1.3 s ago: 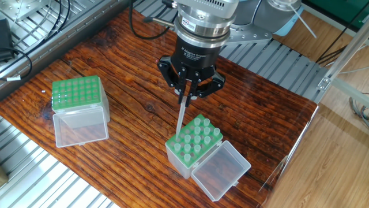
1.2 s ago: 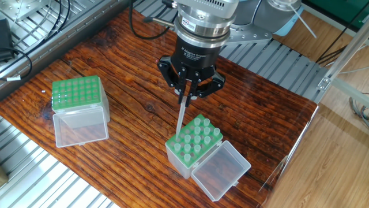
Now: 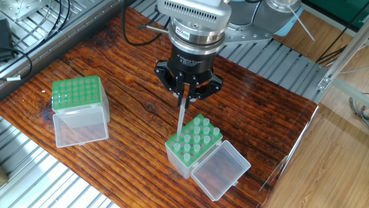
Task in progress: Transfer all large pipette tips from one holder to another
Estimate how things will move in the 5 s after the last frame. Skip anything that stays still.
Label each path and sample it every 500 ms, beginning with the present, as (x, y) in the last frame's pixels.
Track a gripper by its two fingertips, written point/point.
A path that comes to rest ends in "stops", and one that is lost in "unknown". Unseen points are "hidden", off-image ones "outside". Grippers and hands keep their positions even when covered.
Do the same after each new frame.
large clear pipette tip: (181, 118) (181, 120) (181, 122) (180, 124) (179, 125) (178, 135) (178, 150) stops
gripper: (186, 101)/(185, 101) (190, 104)/(181, 102) (191, 106)/(181, 104) (189, 108)/(180, 106) (188, 110)/(178, 108) (190, 112)/(174, 109) (191, 111)/(175, 108) (180, 97)/(180, 96) (175, 76)/(174, 76) (165, 73)/(165, 73) (159, 74)/(159, 74)

